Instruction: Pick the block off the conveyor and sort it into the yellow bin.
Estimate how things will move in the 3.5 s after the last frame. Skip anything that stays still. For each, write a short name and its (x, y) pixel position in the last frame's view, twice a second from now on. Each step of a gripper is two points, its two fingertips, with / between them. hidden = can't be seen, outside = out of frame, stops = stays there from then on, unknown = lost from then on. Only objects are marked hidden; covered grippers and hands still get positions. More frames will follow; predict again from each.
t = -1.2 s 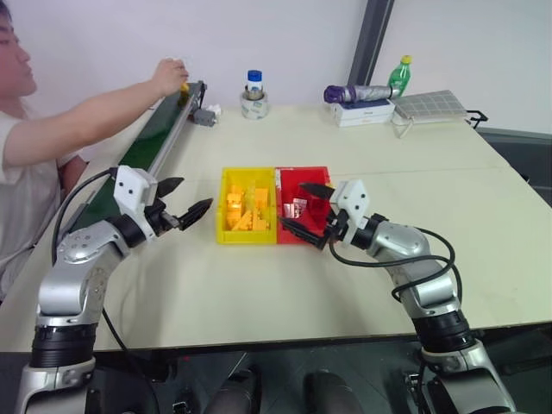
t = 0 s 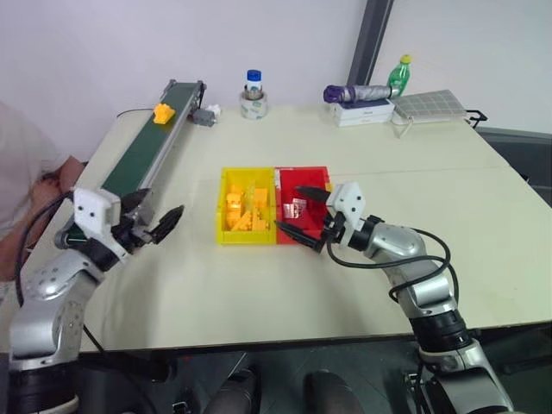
yellow toy block: (163, 113) (159, 124) (151, 135) (142, 148) (132, 162) (121, 178) (120, 186) (129, 185)
left gripper: (150, 189)/(184, 205) (75, 198)/(120, 206) (65, 200)/(112, 204) (66, 191)/(114, 192) (79, 183)/(123, 185) (92, 181)/(129, 186) (102, 180)/(131, 184) (116, 176)/(138, 179)

